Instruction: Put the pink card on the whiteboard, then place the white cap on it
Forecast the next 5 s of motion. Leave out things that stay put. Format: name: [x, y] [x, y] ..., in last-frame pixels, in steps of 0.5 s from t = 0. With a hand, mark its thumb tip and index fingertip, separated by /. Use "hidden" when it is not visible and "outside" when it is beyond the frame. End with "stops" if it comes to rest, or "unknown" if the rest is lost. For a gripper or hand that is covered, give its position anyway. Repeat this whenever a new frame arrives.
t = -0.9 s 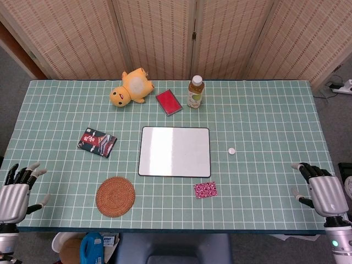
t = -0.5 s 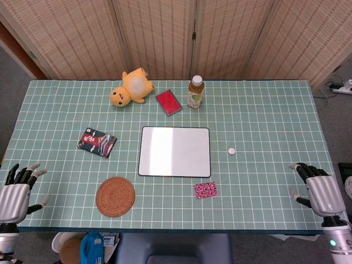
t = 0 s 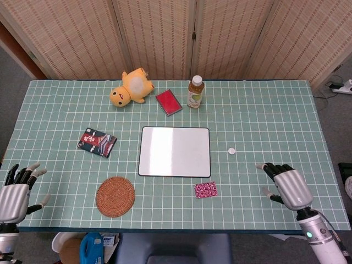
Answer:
pink patterned card: [206, 190] [206, 190] [206, 190] [206, 190] [206, 190] [206, 190] [206, 190] [202, 182] [195, 170] [186, 160] [186, 160]
left robot hand: [49, 195]/[46, 170] [48, 196]/[45, 172] [47, 198]/[44, 172] [47, 198]/[44, 173] [47, 198]/[45, 173] [47, 198]/[44, 173] [47, 198]/[44, 173] [46, 198]/[43, 173] [45, 199]/[41, 174] stops
right robot hand: [263, 189]/[256, 166] [230, 200]/[217, 179] [218, 200]/[204, 179] [212, 200]/[198, 178] [210, 199]/[198, 179] [211, 199]/[200, 179] [211, 199]/[201, 179] [208, 191]/[197, 172] [201, 178]/[191, 160] [197, 165]/[187, 147] [222, 156]/[214, 138]

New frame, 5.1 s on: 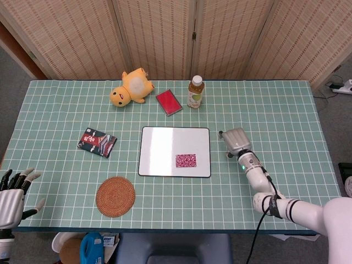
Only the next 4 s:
small white cap: hidden [232, 151] [232, 151] [230, 149] [223, 151] [199, 158] [189, 160] stops
right robot hand: [227, 155]/[220, 136] [233, 156]/[229, 144] [233, 156]/[230, 145] [231, 155]/[228, 144] [224, 156]/[221, 145] [201, 164]/[195, 153] [192, 165]/[186, 155] [196, 160]/[187, 144] [230, 155]/[224, 135]

